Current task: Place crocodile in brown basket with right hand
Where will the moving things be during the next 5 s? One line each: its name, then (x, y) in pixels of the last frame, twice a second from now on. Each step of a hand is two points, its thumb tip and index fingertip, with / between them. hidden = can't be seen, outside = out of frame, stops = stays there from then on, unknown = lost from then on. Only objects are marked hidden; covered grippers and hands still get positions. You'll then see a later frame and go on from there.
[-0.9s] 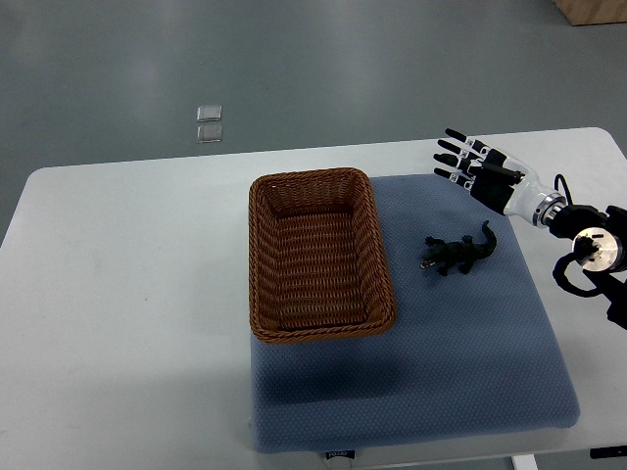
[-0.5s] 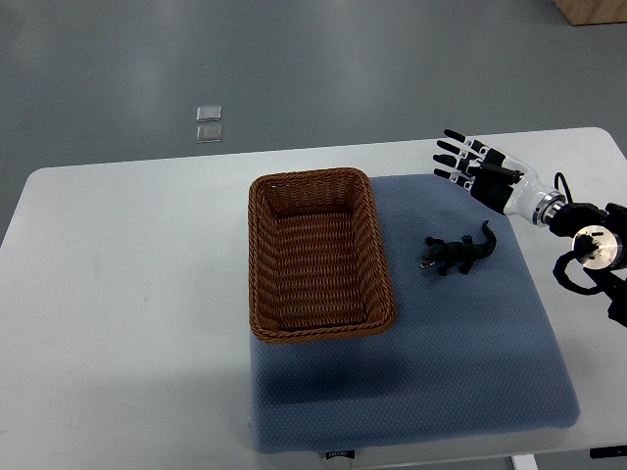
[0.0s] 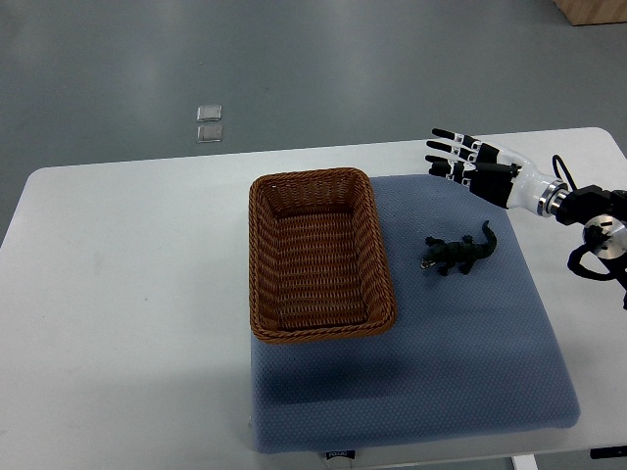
dark toy crocodile: (458, 252) (458, 252) (458, 252) (458, 252) (458, 252) (458, 252) (458, 252) (456, 248) (451, 245) (453, 220) (424, 196)
white and black robot hand: (464, 173)/(433, 131) (483, 151)/(449, 109) (448, 204)/(427, 145) (461, 234)/(422, 182) (474, 264)/(417, 220) (476, 269)/(414, 230) (475, 268)/(411, 234) (473, 263)/(422, 234) (471, 261)/(425, 236) (473, 240)/(429, 213) (446, 217)/(408, 181)

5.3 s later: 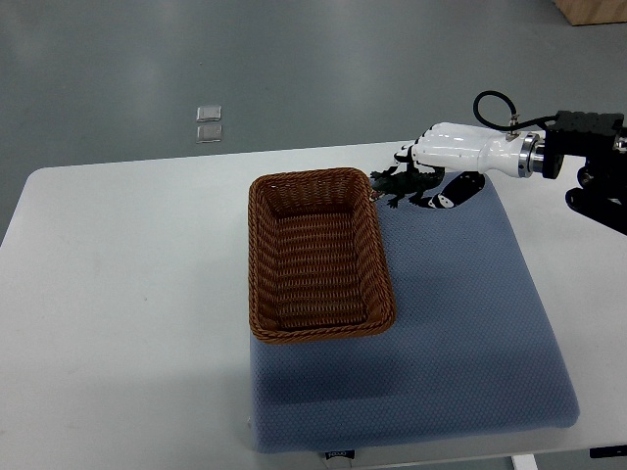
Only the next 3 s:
dark toy crocodile: (407, 182) (335, 188) (326, 214) (316, 240) (310, 256) stops
white and black robot hand: (429, 203)/(395, 163) (361, 206)/(319, 165) (357, 212)/(308, 163) (353, 218)/(297, 161) (372, 207)/(317, 151) (424, 171)/(383, 131) (477, 135)/(449, 111)

